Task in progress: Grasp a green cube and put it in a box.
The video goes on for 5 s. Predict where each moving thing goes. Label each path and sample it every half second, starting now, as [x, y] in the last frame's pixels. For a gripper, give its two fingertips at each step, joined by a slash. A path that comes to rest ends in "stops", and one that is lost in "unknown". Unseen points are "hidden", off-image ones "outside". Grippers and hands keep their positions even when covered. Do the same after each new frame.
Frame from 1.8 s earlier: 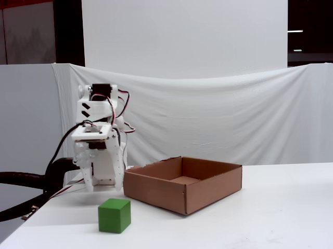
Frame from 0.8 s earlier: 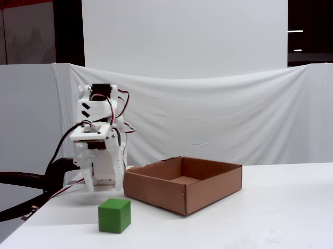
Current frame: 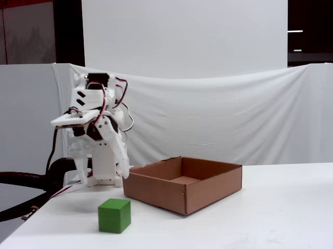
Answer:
green cube: [114, 215] [114, 215] [114, 215] [114, 215] [114, 215] [115, 213] [118, 199] [121, 186] [130, 172] [162, 157] [178, 167]
gripper: [94, 187]/[109, 183] [95, 192]/[108, 191] [107, 207]/[123, 209] [109, 216]/[123, 220] [109, 223]/[120, 226] [110, 223]/[117, 225] [110, 223]/[114, 224] [108, 216]/[112, 217] [125, 176]/[130, 175] [158, 156]/[163, 156] [181, 165]/[185, 164]

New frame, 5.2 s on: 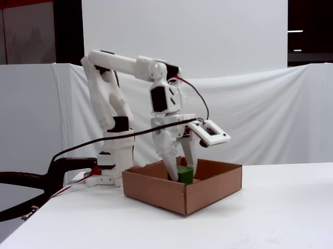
green cube: [181, 177] [180, 185] stops
gripper: [181, 178]/[186, 177] [177, 188]/[190, 186] [161, 148]/[179, 143] [104, 161]/[115, 158] [100, 191]/[105, 190] [99, 192]/[102, 192] [99, 192]/[99, 192] [99, 193]/[105, 192] [99, 193]/[108, 192] stops

